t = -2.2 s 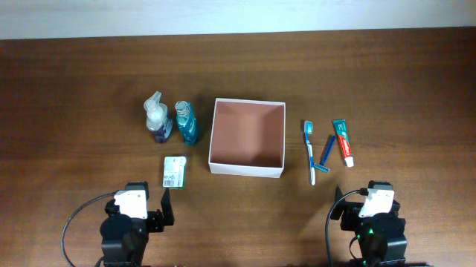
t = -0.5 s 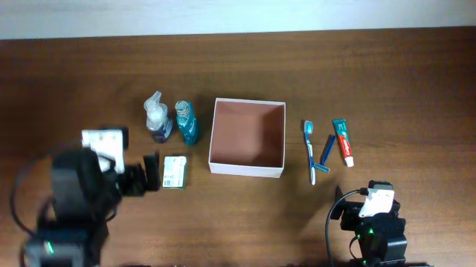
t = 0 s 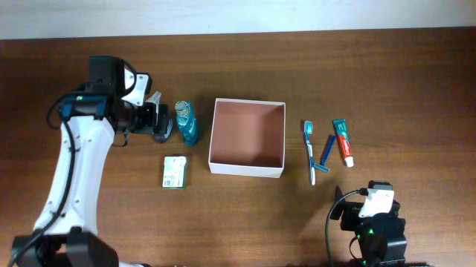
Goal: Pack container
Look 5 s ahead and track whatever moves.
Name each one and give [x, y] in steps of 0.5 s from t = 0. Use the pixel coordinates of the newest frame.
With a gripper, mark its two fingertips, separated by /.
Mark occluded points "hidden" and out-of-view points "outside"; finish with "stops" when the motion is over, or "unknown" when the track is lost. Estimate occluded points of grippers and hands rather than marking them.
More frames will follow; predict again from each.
clear pump bottle with purple soap: [158, 119] [158, 119] [156, 120] [154, 123] [146, 127] [161, 124] [224, 118] [254, 119] [264, 125] [263, 131] [263, 131]
robot's left gripper: [130, 122]/[167, 123] [127, 104]/[163, 109] [137, 109]/[165, 113] [147, 112]/[159, 114] [136, 117]/[150, 119] [141, 128]/[159, 129] [216, 103]/[233, 105] [257, 108]/[271, 111] [257, 106]/[278, 111] [237, 109]/[265, 118] [147, 90]/[186, 92]

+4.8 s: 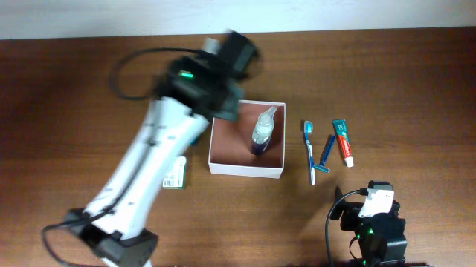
teal mouthwash bottle: [187, 123] [187, 123] [187, 124] [187, 127] [213, 115] [233, 109] [238, 113] [242, 118] stops
robot's left gripper: [175, 94]/[215, 101] [163, 98]/[194, 102] [176, 117]/[197, 120] [181, 126]/[191, 127] [194, 103]/[208, 106] [232, 104]/[246, 108] [236, 111]/[248, 116] [229, 115]/[253, 123] [201, 97]/[232, 103] [157, 114]/[197, 120] [153, 162]/[186, 163]

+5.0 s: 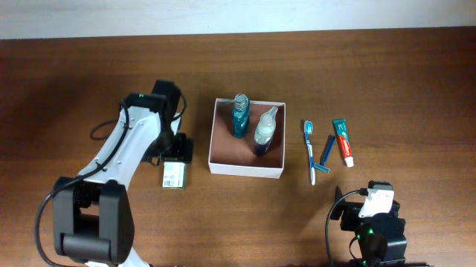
green and white soap box: [175, 172] [175, 172] [181, 154] [188, 137] [199, 131] [218, 143] [225, 149] stops
robot's left gripper: [153, 162]/[186, 163] [160, 172]/[188, 172] [166, 180]/[183, 180] [159, 166]/[178, 167] [207, 127]/[226, 129] [215, 139]/[234, 140] [204, 145]/[227, 146] [111, 140]/[156, 134] [65, 172]/[121, 158] stops
robot's right gripper: [337, 189]/[374, 192] [337, 189]/[374, 192] [337, 189]/[374, 192] [337, 189]/[374, 192] [337, 189]/[374, 192] [337, 189]/[374, 192] [337, 189]/[374, 192] [337, 189]/[374, 192] [337, 189]/[374, 192] [322, 183]/[358, 178] [324, 173]/[362, 166]

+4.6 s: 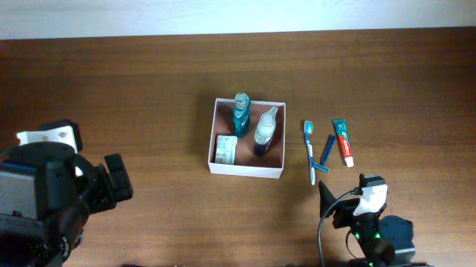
blue and white toothbrush: [310, 151] [310, 151] [310, 151] [310, 151] [310, 151] [313, 151] [314, 147] [290, 145] [241, 151] [244, 148] [244, 148]
robot's right gripper: [320, 183]/[355, 177] [318, 168]/[355, 162] [300, 153]/[330, 156] [305, 152]/[321, 153] [306, 152]/[315, 152] [312, 157]/[313, 157] [322, 150]/[322, 150] [285, 153]/[285, 153] [246, 154]/[246, 153] [247, 156]/[275, 127] [314, 135]/[352, 137]

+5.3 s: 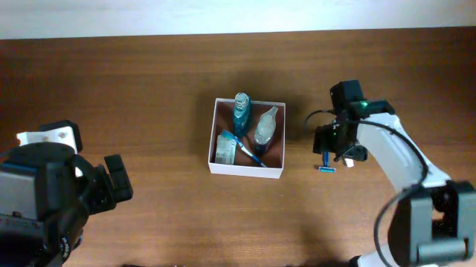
blue disposable razor: [326, 154] [326, 154] [324, 157] [312, 149] [290, 150] [266, 154] [241, 159] [237, 159] stops
red and teal toothpaste tube: [344, 142] [344, 142] [344, 142] hidden hidden hidden [344, 142] [344, 142] [344, 142] [344, 144] [331, 132]
robot's right gripper: [319, 150]/[347, 155] [313, 150]/[332, 154] [321, 156]/[323, 156] [315, 147]/[315, 147] [256, 158]/[256, 158] [240, 164]/[259, 131] [325, 130]/[365, 131] [336, 138]/[365, 144] [335, 150]/[351, 153] [342, 155]/[343, 155] [341, 149]/[341, 149]

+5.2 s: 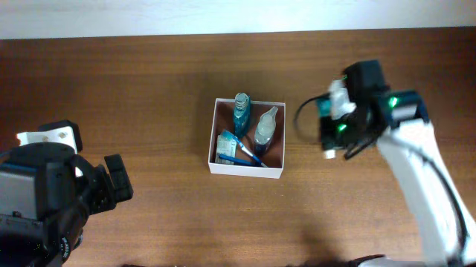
red and teal toothpaste tube: [326, 127] [246, 145] hidden [248, 152] stops
robot's left gripper: [62, 175]/[119, 161] [62, 175]/[119, 161] [62, 175]/[119, 161] [62, 175]/[119, 161] [62, 175]/[119, 161] [62, 175]/[119, 161] [62, 175]/[119, 161] [62, 175]/[119, 161] [62, 175]/[119, 161] [62, 175]/[119, 161] [40, 188]/[90, 161]
robot's right gripper: [323, 142]/[323, 142] [258, 153]/[258, 153] [247, 157]/[256, 136] [269, 161]/[301, 126] [305, 182]/[345, 143] [367, 163]/[424, 147] [331, 188]/[372, 178] [320, 197]/[356, 187] stops

